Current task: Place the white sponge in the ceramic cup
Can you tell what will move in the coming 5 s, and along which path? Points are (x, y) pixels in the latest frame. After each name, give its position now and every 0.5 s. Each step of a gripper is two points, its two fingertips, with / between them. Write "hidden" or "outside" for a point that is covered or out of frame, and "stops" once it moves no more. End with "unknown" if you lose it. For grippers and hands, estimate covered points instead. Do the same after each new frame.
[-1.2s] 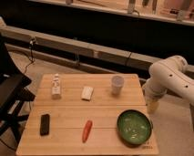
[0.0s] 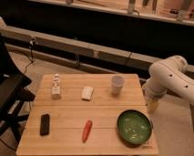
robot's right gripper: (149, 113)/(143, 91) (149, 113)/(143, 91) (148, 111)/(143, 89) (147, 110)/(142, 88) (145, 108)/(140, 86) (143, 106)/(137, 85) (140, 104)/(134, 84) (133, 102)/(126, 82) (128, 101)/(120, 81) (123, 100)/(114, 81) (119, 98)/(109, 79)

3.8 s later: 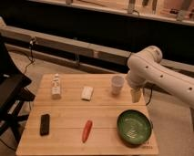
robot's right gripper: (132, 102)/(125, 81) (124, 100)/(115, 81) (120, 99)/(110, 80) (117, 98)/(106, 79) (114, 96)/(102, 79) (110, 95)/(97, 79) (106, 94)/(93, 79) (104, 94)/(89, 80) (103, 94)/(88, 80) (102, 94)/(87, 81) (101, 94)/(86, 82)

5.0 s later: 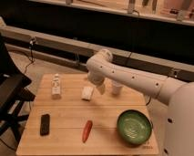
robot's right gripper: (101, 94)/(86, 82) (101, 95)/(85, 83) (100, 95)/(85, 84) (100, 95)/(85, 85) (99, 96)/(84, 86) (98, 96)/(83, 86) (97, 96)/(82, 87) (97, 96)/(81, 87) (96, 96)/(81, 88) (95, 97)/(80, 89) (94, 97)/(78, 89)

